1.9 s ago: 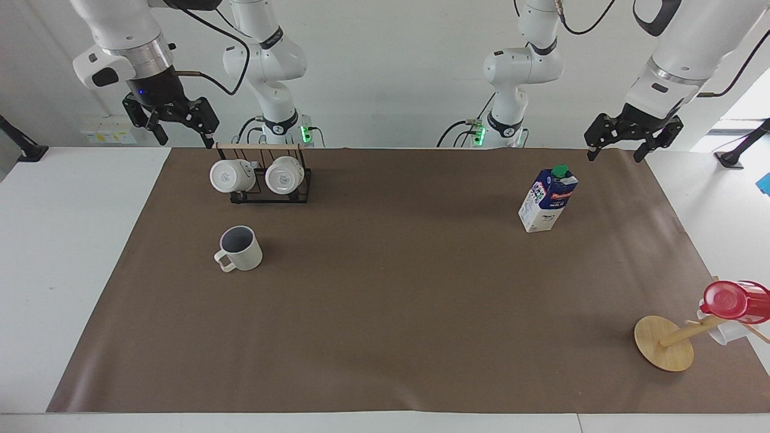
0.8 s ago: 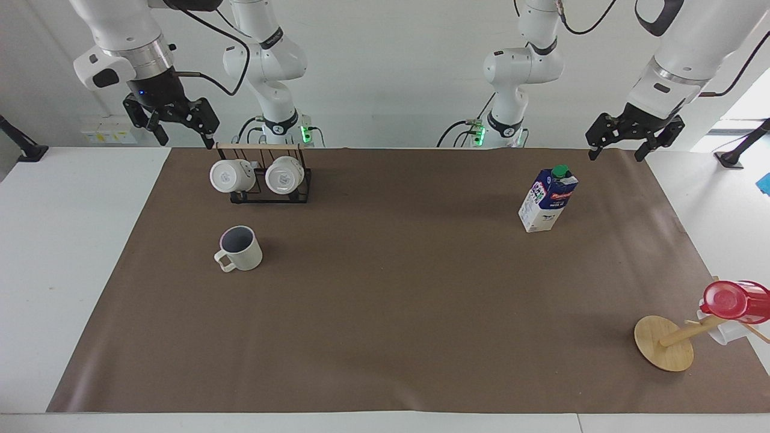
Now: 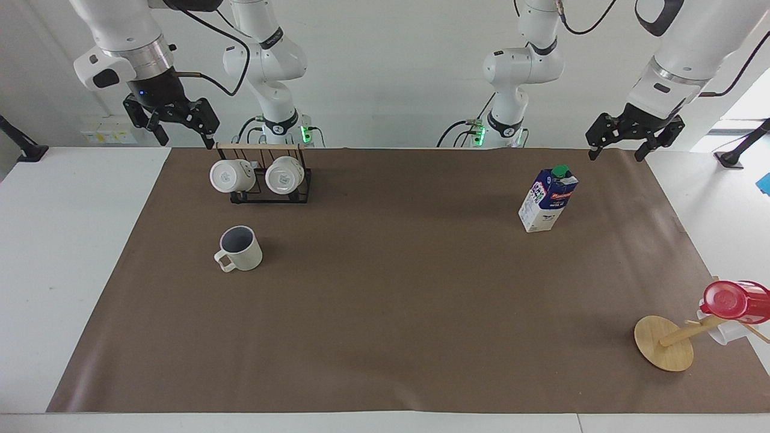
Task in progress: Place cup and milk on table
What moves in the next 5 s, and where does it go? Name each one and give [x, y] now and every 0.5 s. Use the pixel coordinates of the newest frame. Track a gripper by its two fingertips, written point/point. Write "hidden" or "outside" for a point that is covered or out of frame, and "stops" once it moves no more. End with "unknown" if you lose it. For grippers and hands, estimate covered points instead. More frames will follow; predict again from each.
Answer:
white mug with dark interior: [239, 248] [239, 248] [239, 248] [239, 248] [239, 248] [239, 248] [239, 248] [238, 256] [241, 257] [265, 244] [316, 228]
robot's right gripper: [166, 143]/[209, 146] [166, 143]/[209, 146] [170, 148]/[212, 152] [200, 192]/[240, 194] [226, 238]/[262, 241] [234, 249]/[268, 252] [241, 253]/[265, 255] [254, 257]/[255, 257] [254, 263]/[255, 263] [272, 244]/[274, 244] [336, 230]/[337, 230]

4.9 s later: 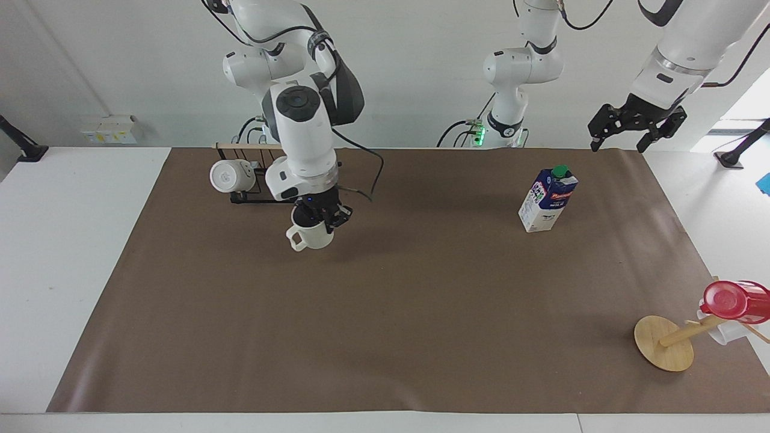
white mug with dark interior: [310, 229] [355, 228] [375, 228] stops
robot's left gripper: [597, 148]/[640, 149] [580, 148]/[622, 149] [543, 163]/[582, 162] [546, 164]/[584, 163] [549, 166]/[584, 163] [548, 172]/[582, 169] [545, 177]/[579, 175] [545, 185]/[578, 183] [545, 186]/[577, 184] [548, 187]/[572, 186] [552, 188]/[570, 187]
robot's right gripper: [328, 231]/[330, 232] [383, 229]/[384, 229] [390, 235]/[392, 236] [390, 235]/[392, 235] [389, 235]/[392, 236] [383, 231]/[404, 238] [368, 216]/[402, 223] [325, 194]/[361, 199] [254, 177]/[292, 182] [194, 167]/[233, 171] [174, 166]/[214, 170]

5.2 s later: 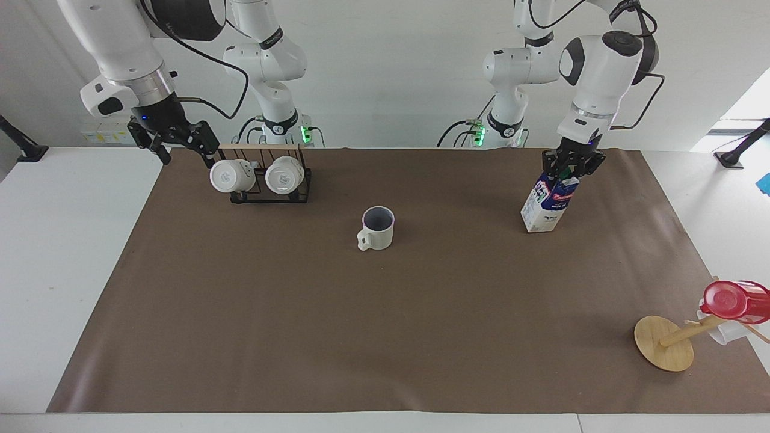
blue and white milk carton: [550, 200] [517, 199] [471, 204] [439, 213] [431, 218] stops
robot's left gripper: [553, 187]/[571, 186] [521, 183]/[539, 183] [482, 190]/[499, 189] [434, 200]/[451, 199] [430, 206]/[446, 204] [429, 207]/[447, 205] [421, 205]/[455, 201] [424, 194]/[459, 189] [471, 176]/[509, 170] [539, 165]/[579, 161] [573, 155]/[613, 151]
robot's right gripper: [169, 162]/[210, 166] [151, 129]/[195, 133] [155, 132]/[199, 137] [158, 134]/[201, 139] [159, 135]/[202, 140] [158, 135]/[201, 140] [157, 135]/[200, 140] [157, 135]/[200, 140] [156, 135]/[199, 140] [160, 141]/[202, 146] [161, 141]/[202, 146]

